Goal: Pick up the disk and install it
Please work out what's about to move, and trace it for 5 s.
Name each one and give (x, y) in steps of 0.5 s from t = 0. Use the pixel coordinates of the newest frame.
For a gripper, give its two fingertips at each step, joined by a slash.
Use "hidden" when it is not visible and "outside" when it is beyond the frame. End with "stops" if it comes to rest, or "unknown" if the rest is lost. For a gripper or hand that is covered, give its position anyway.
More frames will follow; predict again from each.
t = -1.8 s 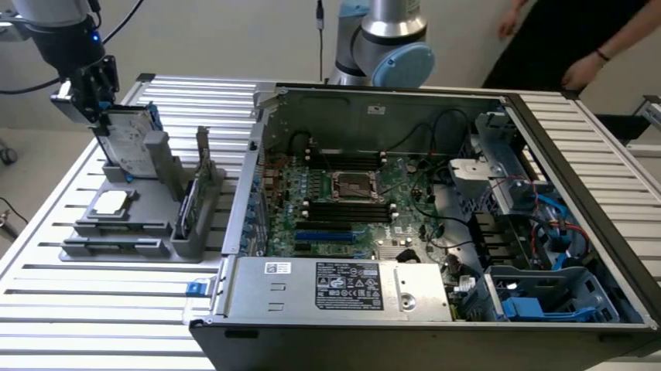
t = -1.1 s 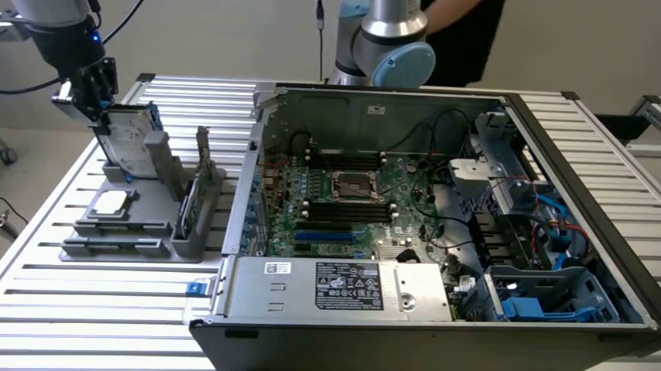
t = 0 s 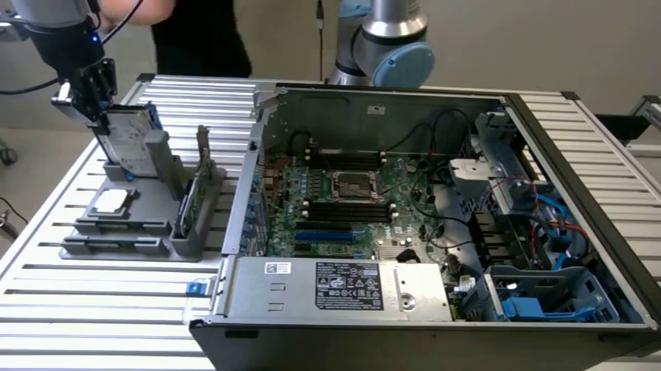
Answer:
hard disk in blue caddy: (134, 142) (134, 142) (134, 142) (133, 140) (130, 136) (124, 126) (119, 115) (114, 102) (111, 89) (112, 75) (115, 62)
gripper: (112, 127)/(106, 136) (111, 128)/(106, 136) (111, 127)/(106, 136) (110, 126)/(105, 134) (108, 121)/(102, 129) (102, 110)/(96, 119) (96, 99)/(90, 107) (90, 86)/(83, 94) (86, 73)/(78, 81) (85, 59)/(77, 67) (89, 45)/(81, 53)

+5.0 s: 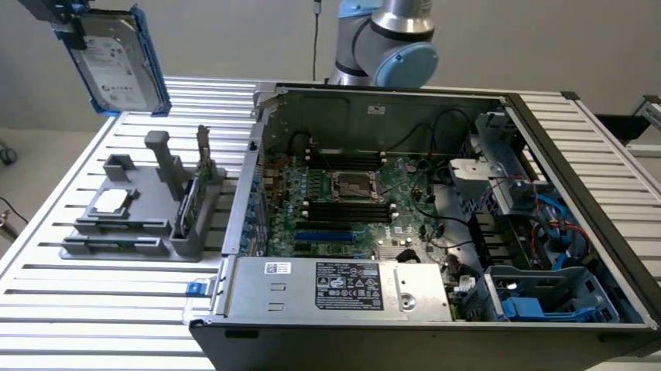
hard disk in blue caddy: (115, 62) (122, 54) (130, 45) (137, 37) (145, 29) (151, 29) (156, 33) (161, 38) (171, 42) (187, 43) (205, 44)
gripper: (89, 45)/(81, 53) (96, 30)/(88, 38) (102, 15)/(94, 23) (107, 4)/(99, 11) outside/(105, 4) outside/(113, 4) (125, 2)/(117, 10) (126, 9)/(117, 17) (139, 11)/(132, 19) (156, 12)/(150, 21) (176, 13)/(170, 22)

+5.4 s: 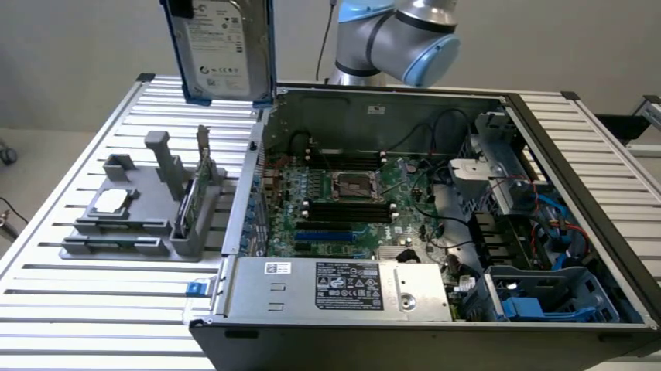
hard disk in blue caddy: (221, 44) (242, 45) (262, 46) (284, 49) (305, 51) (326, 54) (349, 57) (370, 60) (390, 64) (409, 68) (427, 73)
gripper: (192, 14)/(188, 23) (213, 16)/(210, 25) (234, 17)/(231, 26) (255, 20)/(253, 29) (276, 23)/(274, 32) (297, 27)/(297, 36) (318, 30)/(319, 40) (340, 34)/(342, 44) (359, 39)/(362, 50) (376, 45)/(379, 56) (392, 51)/(397, 62)

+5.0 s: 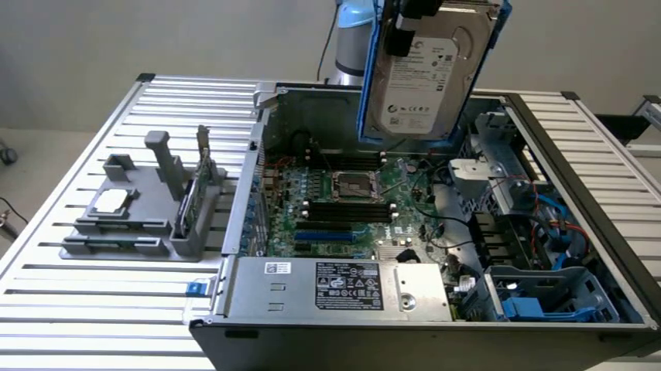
hard disk in blue caddy: (427, 73) (443, 80) (456, 87) (468, 95) (485, 104) (501, 112) (518, 121) (539, 130) (559, 140) (578, 150) (594, 163)
gripper: (392, 51)/(397, 62) (406, 58)/(411, 70) (416, 65)/(422, 78) (429, 73)/(435, 87) (442, 82)/(449, 96) (456, 91)/(464, 106) (473, 100)/(483, 116) (493, 109)/(504, 126) (513, 118)/(525, 136) (534, 128)/(548, 147) (554, 139)/(570, 159)

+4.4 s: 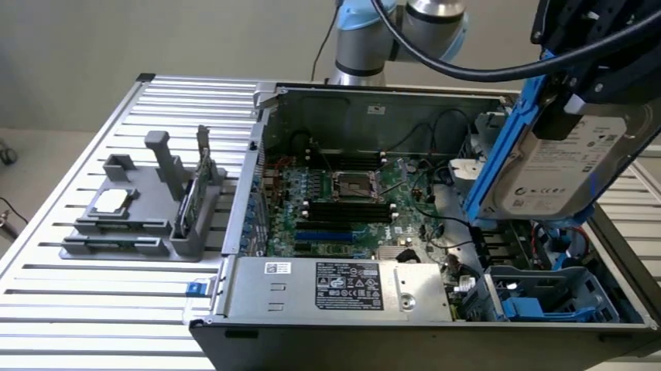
hard disk in blue caddy: (574, 147) (591, 160) (601, 172) (601, 183) (602, 194) (602, 205) (602, 215) (600, 222) (599, 225) stops
gripper: (529, 126)/(543, 145) (550, 136)/(566, 157) (570, 149)/(587, 170) (580, 165)/(597, 187) (584, 175)/(601, 197) (579, 183)/(596, 205) (574, 190)/(590, 213) (572, 197)/(588, 219) (571, 202)/(586, 223) stops

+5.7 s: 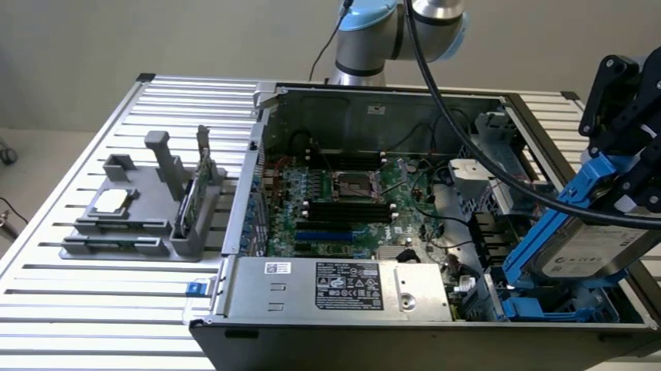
hard disk in blue caddy: (600, 229) (596, 230) (593, 231) (592, 232) (591, 234) (589, 235) (588, 235) (586, 236) stops
gripper: (573, 203)/(588, 225) (568, 206)/(583, 228) (567, 207)/(581, 228) (566, 207)/(580, 229) (564, 209)/(578, 230) (562, 210)/(576, 232) (560, 210)/(574, 231) (559, 211)/(572, 232) stops

